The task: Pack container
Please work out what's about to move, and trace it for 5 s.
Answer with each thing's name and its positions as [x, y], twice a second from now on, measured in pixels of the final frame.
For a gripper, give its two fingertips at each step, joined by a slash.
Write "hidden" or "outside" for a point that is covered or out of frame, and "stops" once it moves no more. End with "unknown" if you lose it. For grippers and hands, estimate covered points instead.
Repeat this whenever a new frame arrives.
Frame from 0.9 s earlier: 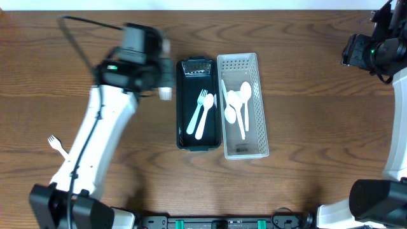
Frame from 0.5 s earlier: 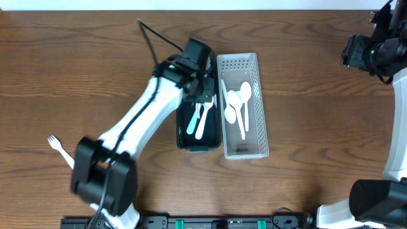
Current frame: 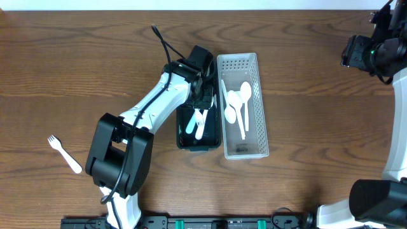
white plastic fork: [65, 154] [65, 154] [65, 154] [65, 154] [65, 154] [65, 154] [75, 145] [163, 93] [198, 118] [195, 124] [194, 126]
robot's left gripper: [200, 100]/[210, 102] [109, 45]/[129, 45] [5, 142]/[23, 117] [32, 153]/[49, 133] [46, 148]/[63, 133] [51, 144]/[58, 138] [62, 131]/[68, 127] [159, 67]/[166, 66] [200, 96]/[206, 97] [184, 78]/[209, 86] [72, 4]/[114, 1]
robot's right gripper: [344, 53]/[367, 60] [344, 53]/[367, 60] [344, 53]/[367, 60] [344, 53]/[367, 60] [344, 53]/[367, 60] [344, 53]/[367, 60] [344, 51]/[368, 58] [344, 51]/[368, 58] [344, 54]/[367, 61] [344, 51]/[368, 58] outside

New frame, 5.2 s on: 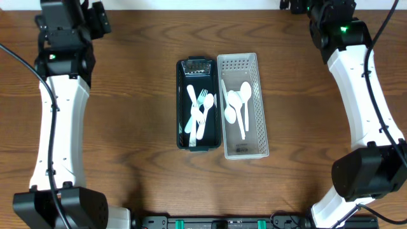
robot's left gripper: [54, 12]/[94, 5] [63, 50]/[104, 44] [102, 118]/[138, 116] [98, 120]/[135, 118] [100, 120]/[136, 118] [100, 120]/[136, 118] [100, 120]/[136, 118] [100, 120]/[136, 118] [100, 120]/[136, 118] [93, 135]/[131, 132] [102, 124]/[140, 125]
robot's right gripper: outside [318, 2]/[359, 4] [312, 88]/[348, 93] [308, 113]/[342, 117] [303, 140]/[336, 143] [311, 147]/[347, 152] [306, 123]/[343, 124] [297, 128]/[331, 127] stops

